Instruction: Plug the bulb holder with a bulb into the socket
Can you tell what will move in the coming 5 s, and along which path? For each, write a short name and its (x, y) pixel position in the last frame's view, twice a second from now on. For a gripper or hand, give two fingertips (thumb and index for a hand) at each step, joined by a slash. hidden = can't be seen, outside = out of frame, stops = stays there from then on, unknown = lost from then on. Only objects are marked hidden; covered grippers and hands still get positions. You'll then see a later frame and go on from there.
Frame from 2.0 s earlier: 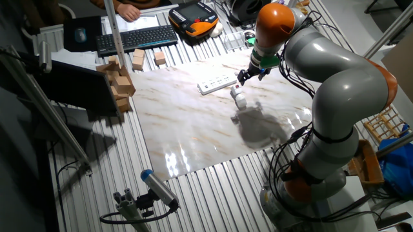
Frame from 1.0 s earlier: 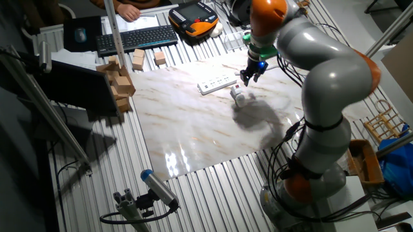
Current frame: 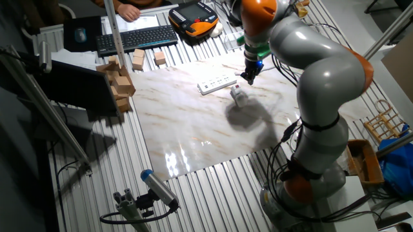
gripper: (250, 83)/(250, 83) (250, 82)/(250, 82) (250, 83)/(250, 82) (241, 81)/(246, 79) (231, 82)/(242, 77) (231, 87)/(242, 82) (229, 89)/(243, 83) (231, 90)/(241, 85) (230, 90)/(241, 85) (232, 90)/(239, 86) (233, 83)/(239, 80)

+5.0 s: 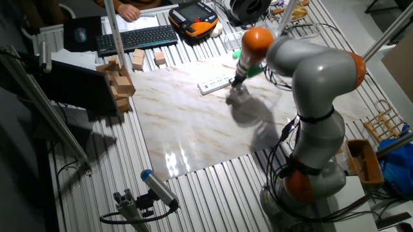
white bulb holder with bulb: (240, 93) (237, 86) (236, 85) (237, 85) (235, 83) stops
gripper: (233, 85)/(239, 81) (230, 79)/(236, 76) (230, 78)/(236, 76) (230, 78)/(236, 76) (229, 76)/(236, 74) stops

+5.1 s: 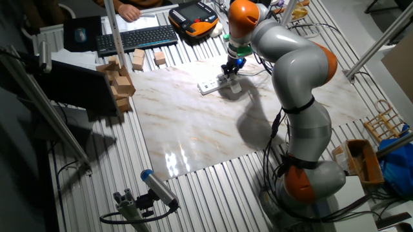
human hand: (141, 13)/(137, 19) (141, 13)/(137, 19) (141, 13)/(137, 19) (141, 13)/(137, 19) (141, 13)/(137, 19) (141, 13)/(137, 19) (141, 13)/(137, 19) (142, 13)/(139, 19) (150, 15)/(150, 22) (158, 23)/(158, 32) (155, 24)/(154, 34)
gripper: (227, 76)/(233, 73) (226, 76)/(233, 74) (225, 76)/(232, 74) (224, 76)/(231, 73) (223, 76)/(230, 74) (223, 75)/(231, 73) (225, 73)/(235, 69) (234, 69)/(238, 67) stops

